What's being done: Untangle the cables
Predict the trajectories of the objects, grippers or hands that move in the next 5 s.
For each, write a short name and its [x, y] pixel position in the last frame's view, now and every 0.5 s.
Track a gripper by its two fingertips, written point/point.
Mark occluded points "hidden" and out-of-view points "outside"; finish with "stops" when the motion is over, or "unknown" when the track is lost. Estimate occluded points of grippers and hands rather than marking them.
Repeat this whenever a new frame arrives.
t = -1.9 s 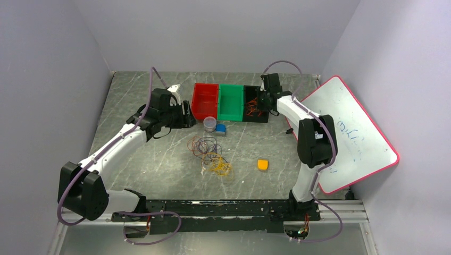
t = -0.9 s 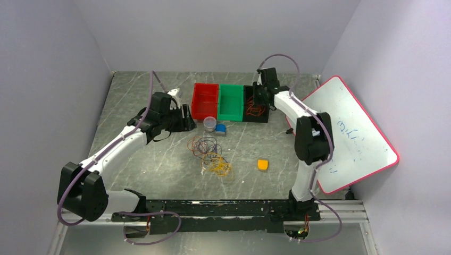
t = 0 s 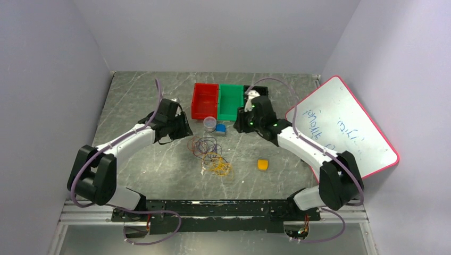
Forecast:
orange cable: [201, 147] [201, 147] [201, 147] [202, 149] [208, 149] [208, 147] [208, 147] [206, 143] [203, 132] [200, 116] [198, 96]
robot's left gripper: [184, 136]/[192, 133] [181, 145]/[188, 142] [179, 147]/[187, 144] [182, 144]/[191, 141] [186, 142]/[195, 140] [196, 137]/[203, 137] [201, 142]/[205, 142] [200, 135]/[200, 135] [196, 118]/[196, 118] [192, 104]/[192, 104] [191, 82]/[191, 82]
robot's right gripper: [234, 126]/[240, 124] [202, 132]/[209, 127] [197, 145]/[205, 141] [208, 151]/[208, 151] [210, 144]/[210, 144] [211, 144]/[211, 144] [209, 143]/[209, 143] [209, 142]/[213, 140] [207, 132]/[214, 127] [197, 124]/[204, 117] [187, 123]/[190, 118]

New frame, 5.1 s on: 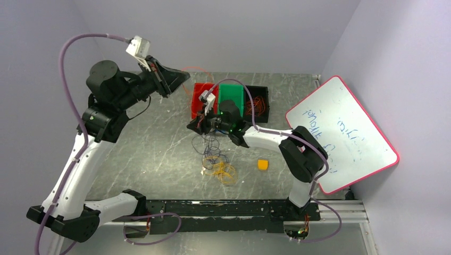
orange cable: [197, 90] [198, 86] [184, 57] [189, 63] [188, 71] [189, 77] [194, 80] [201, 83] [202, 83] stops
dark purple cable: [208, 144] [211, 148] stops
robot's left gripper: [188, 74]/[189, 74] [186, 60]/[187, 60] [178, 39]/[178, 40] [182, 51]/[182, 52] [183, 60]/[183, 60] [184, 65]/[184, 65] [188, 68]/[188, 68] [194, 70]/[194, 70] stops
robot's right gripper: [187, 126]/[189, 123] [197, 158]/[199, 155] [206, 166]/[209, 163] [206, 135]/[215, 129] [228, 137]/[242, 128] [246, 145]/[261, 133] [230, 131]/[248, 124] [212, 115]/[227, 99] [198, 102]/[214, 84] [192, 100]/[205, 85] [197, 92]/[201, 87]

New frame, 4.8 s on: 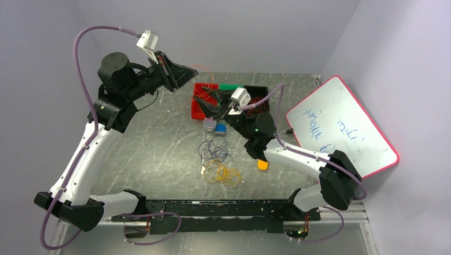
orange cable: [204, 85] [204, 84] [239, 82] [257, 98] [257, 103] stops
robot's left gripper: [197, 71]/[197, 72] [195, 73]/[198, 74] [194, 75]/[202, 77] [189, 90]/[201, 91] [186, 97]/[199, 98] [186, 98]/[199, 98] [186, 99]/[199, 100] [185, 101]/[198, 101] [181, 104]/[195, 103] [183, 110]/[196, 109] [202, 130]/[214, 133]
robot's right gripper: [194, 95]/[201, 86] [203, 89]/[203, 88] [235, 81]/[236, 81] [257, 85]/[258, 85] [254, 93]/[254, 93] [254, 96]/[254, 96] [252, 103]/[252, 103] [249, 101]/[252, 101] [251, 90]/[262, 90] [259, 101]/[272, 103] [256, 126]/[268, 127]

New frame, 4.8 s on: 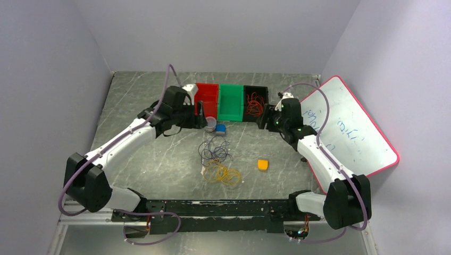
dark purple cable: [214, 149] [214, 150] [214, 151] [214, 151] [213, 149] [213, 141] [214, 132] [212, 133] [205, 124] [199, 103] [194, 99]
dark purple cable: [220, 152] [220, 152] [220, 152] [220, 152] [219, 151] [217, 146] [220, 142] [224, 142] stops
robot's left gripper: [195, 123]/[207, 124] [210, 139]/[220, 144] [217, 140]/[225, 145] [223, 143]/[225, 144] [223, 138]/[223, 139] [221, 121]/[222, 122] [216, 103]/[217, 103] [215, 101]/[215, 102] [206, 80]/[206, 80] [192, 56]/[193, 56] [177, 46]/[177, 46]
robot's right gripper: [257, 121]/[269, 123] [255, 128]/[265, 129] [253, 128]/[263, 130] [253, 129]/[263, 131] [252, 124]/[263, 125] [244, 118]/[257, 116] [222, 116]/[232, 108] [207, 109]/[216, 100] [199, 122]/[203, 119] [207, 138]/[207, 138] [207, 139]/[207, 138]

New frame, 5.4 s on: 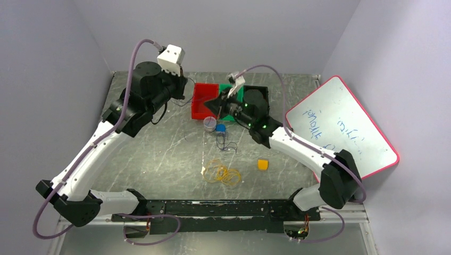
dark purple cable: [189, 96] [212, 83] [225, 89] [230, 92] [230, 98] [231, 101] [231, 103] [231, 104] stops
robot's left gripper: [186, 78]/[187, 78] [199, 76]/[199, 76] [221, 78]/[221, 78] [224, 81]/[225, 81] [231, 82]/[231, 82] [234, 88]/[234, 88] [230, 91]/[235, 92] [219, 91]/[230, 93] [203, 82]/[216, 85] [191, 93]/[205, 97] [191, 90]/[205, 94]
robot's right gripper: [205, 103]/[205, 103] [231, 73]/[231, 73] [240, 72]/[240, 72] [232, 73]/[232, 73] [234, 85]/[234, 85] [241, 86]/[241, 86] [238, 86]/[238, 86] [238, 88]/[238, 88] [231, 92]/[231, 92] [225, 97]/[225, 97] [228, 98]/[231, 97]

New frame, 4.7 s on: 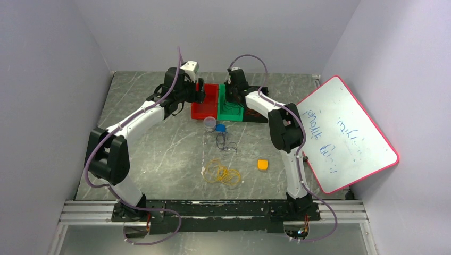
robot's right gripper: [227, 98]/[227, 98] [227, 92]/[234, 91] [229, 87]/[236, 86] [222, 96]/[226, 95] [222, 100]/[225, 99] [225, 101]/[225, 101] [231, 101]/[231, 101] [229, 105]/[229, 105] [226, 104]/[230, 102] [225, 93]/[232, 91] [225, 97]/[233, 94]

